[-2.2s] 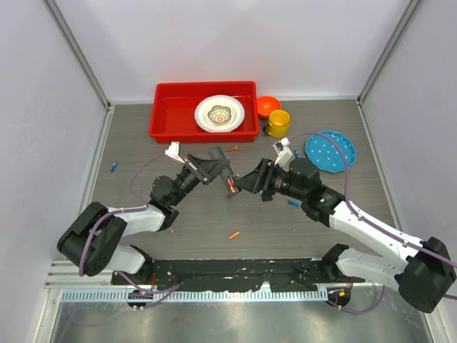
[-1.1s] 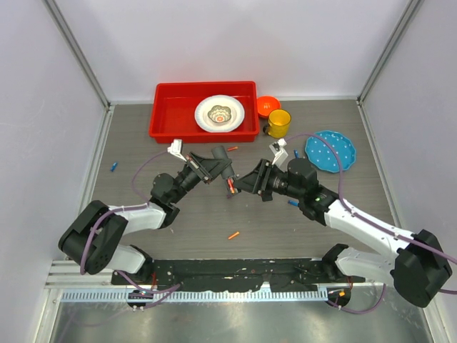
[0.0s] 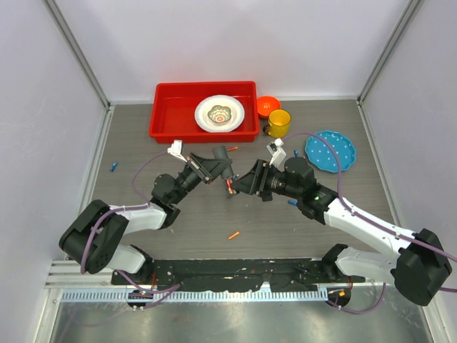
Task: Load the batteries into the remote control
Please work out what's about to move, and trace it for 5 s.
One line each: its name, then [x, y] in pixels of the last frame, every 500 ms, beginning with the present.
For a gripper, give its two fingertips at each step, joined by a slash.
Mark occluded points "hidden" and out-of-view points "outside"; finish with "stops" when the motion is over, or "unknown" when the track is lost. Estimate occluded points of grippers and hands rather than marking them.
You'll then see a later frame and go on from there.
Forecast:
black remote control: [226, 171] [218, 177] [204, 186] [193, 194] stops
orange battery: [233, 235] [233, 235] [233, 235] [233, 235] [233, 235] [233, 235] hidden hidden hidden hidden [193, 200]
robot's left gripper: [231, 160]/[231, 160] [223, 167]/[223, 167] [205, 174]/[205, 174] [196, 182]/[196, 182] stops
robot's right gripper: [231, 185]/[240, 186] [247, 181]/[260, 180] [242, 221]/[258, 213] [235, 231]/[252, 219] [229, 232]/[247, 219] [228, 241]/[245, 227] [229, 240]/[243, 229] [231, 238]/[240, 230] [237, 228]/[245, 219] [252, 200]/[256, 194] [249, 182]/[269, 173]

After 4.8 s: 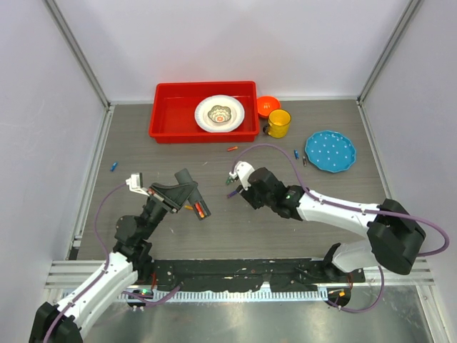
orange battery: [189, 208] [198, 192] stops
robot's right gripper: [248, 196]/[255, 188] [261, 171]/[282, 170] [260, 170]/[281, 173] [260, 176]/[279, 180] [261, 173]/[276, 177] [264, 174]/[275, 177] [261, 172]/[273, 171] [249, 182]/[255, 172] [249, 194]/[252, 183] [251, 200]/[253, 189] [249, 200]/[252, 189]

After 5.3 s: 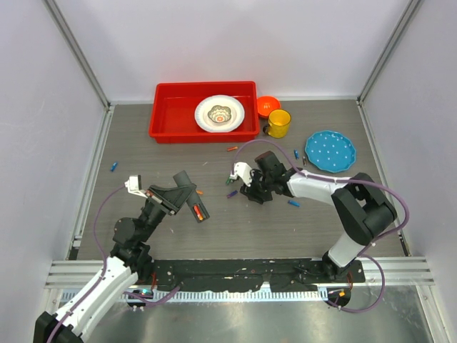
robot's right gripper: [250, 199]/[253, 187] [243, 184]/[256, 164] [241, 168]/[259, 172] [254, 186]/[265, 189] [256, 193]/[264, 195] [255, 196]/[262, 197] [255, 196]/[259, 196] [253, 197]/[260, 196] [252, 197]/[258, 196] [255, 199]/[257, 199] [244, 200]/[246, 199]

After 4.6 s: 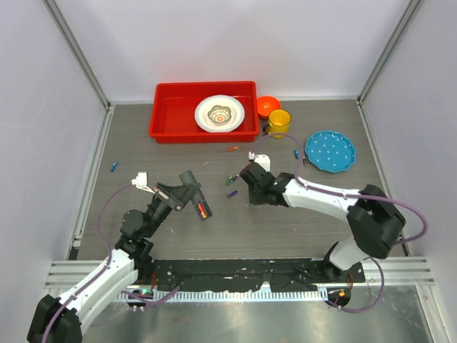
black remote control: [196, 195] [200, 192] [205, 192] [207, 195] [207, 195] [205, 194] [204, 193] [206, 194] [209, 195] stops
orange battery: hidden hidden [230, 200] [220, 206] [217, 209] [215, 209] [214, 208] [215, 209] [218, 211] stops
robot's left gripper: [198, 183]/[199, 183] [203, 181]/[203, 181] [208, 182]/[208, 181] [211, 184]/[211, 184] [211, 184]/[211, 184] [211, 184]/[211, 184] [208, 182]/[208, 182] [207, 181]/[207, 181] [211, 185]/[211, 184] [214, 188]/[215, 187] [215, 188]/[215, 187]
robot's right gripper: [253, 198]/[255, 198] [243, 200]/[245, 200] [233, 204]/[234, 203] [221, 211]/[223, 210] [221, 213]/[222, 212] [218, 213]/[220, 212] [216, 212]/[218, 211] [215, 210]/[217, 209] [219, 211]/[221, 210] stops

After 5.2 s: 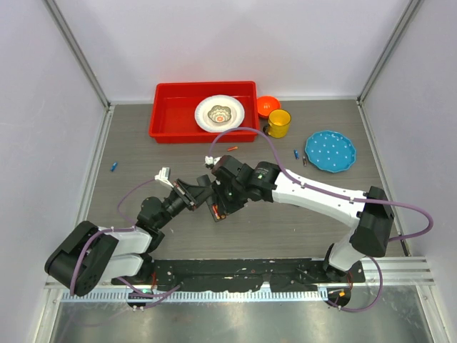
robot's right gripper: [221, 213]/[223, 212] [221, 213]/[223, 213] [221, 214]/[224, 213] [223, 215]/[225, 214] [223, 215]/[226, 213] [222, 214]/[225, 213] [221, 210]/[224, 209] [220, 210]/[224, 208] [220, 209]/[225, 207] [218, 208]/[227, 204] [215, 197]/[224, 194]

